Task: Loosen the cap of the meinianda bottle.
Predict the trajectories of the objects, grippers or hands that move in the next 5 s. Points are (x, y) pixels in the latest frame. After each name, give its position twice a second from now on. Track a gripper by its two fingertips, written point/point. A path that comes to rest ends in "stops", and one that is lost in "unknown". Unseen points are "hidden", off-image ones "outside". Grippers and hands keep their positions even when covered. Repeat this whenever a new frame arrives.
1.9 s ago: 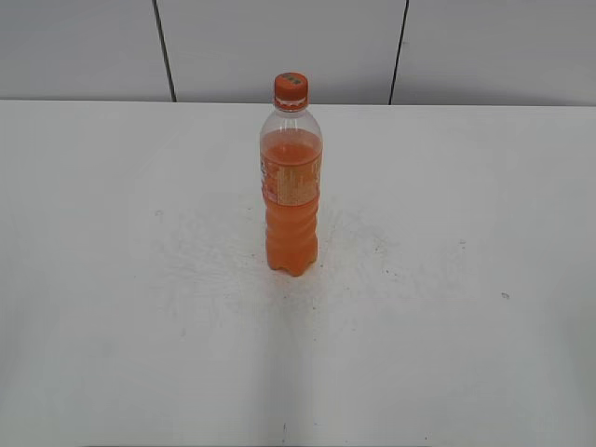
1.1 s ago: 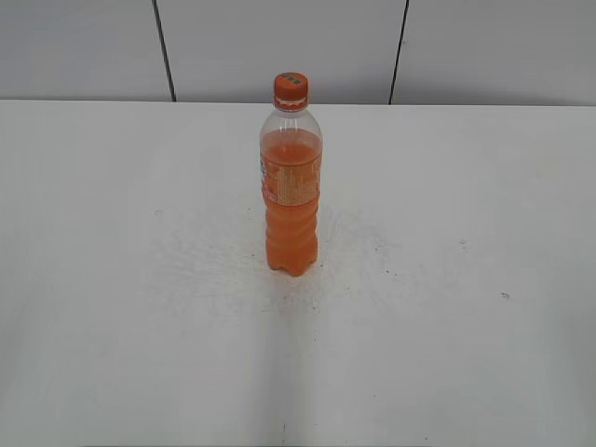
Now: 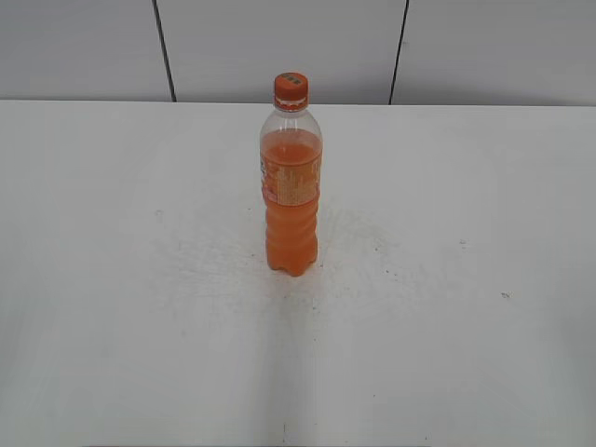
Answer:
robot's left gripper: outside outside outside outside (22, 122)/(77, 147) (158, 152)/(187, 184) (218, 192)/(232, 225) (259, 208)/(270, 243) (279, 196)/(291, 231) (294, 185)/(308, 220) (297, 189)/(307, 214)

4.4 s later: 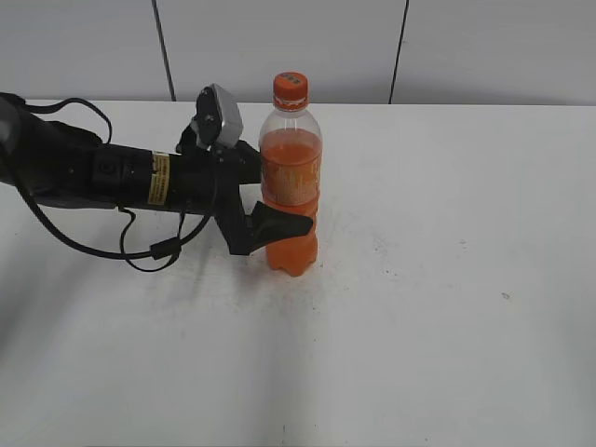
robot's right gripper: outside outside outside outside outside outside outside (287, 1)/outside (261, 50)/(310, 39) (253, 43)/(300, 32) (255, 62)/(291, 53)

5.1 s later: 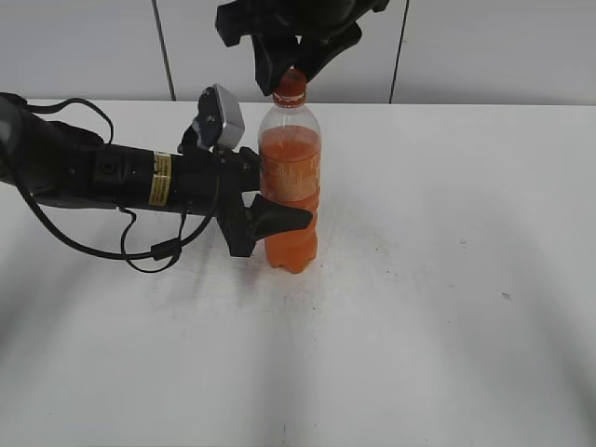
robot's right gripper: (256, 61)/(289, 53) (261, 67)/(287, 60) (258, 75)/(296, 65) (266, 72)/(291, 65) (274, 79)/(280, 57) (277, 80)/(270, 54) (245, 8)/outside outside outside outside (579, 157)/outside

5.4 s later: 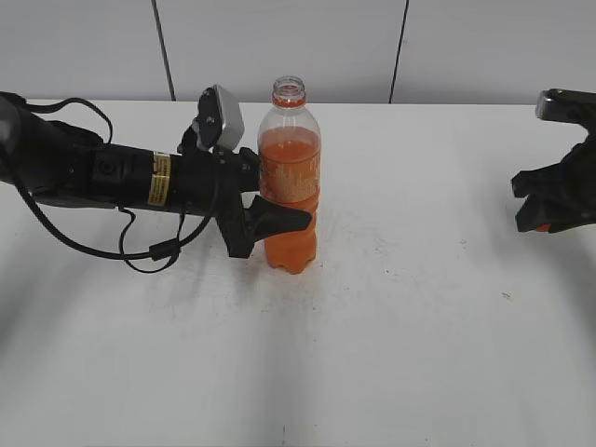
orange bottle cap: (542, 222) (493, 221) (487, 226) (482, 231) stops
robot's left gripper: (298, 192)/(307, 218) (298, 192)/(307, 218) (298, 192)/(307, 218) (298, 192)/(307, 218) (295, 191)/(306, 221) (279, 196)/(289, 231) (227, 190)/(230, 228) (109, 55)/(140, 82) outside outside outside
robot's right gripper: (531, 211)/(554, 212) (478, 214)/(500, 213) (475, 223)/(496, 222) (467, 223)/(504, 222) (471, 195)/(515, 194) (469, 167)/(515, 164) (472, 155)/(519, 150) (499, 92)/(550, 77) (534, 56)/(585, 40) outside outside

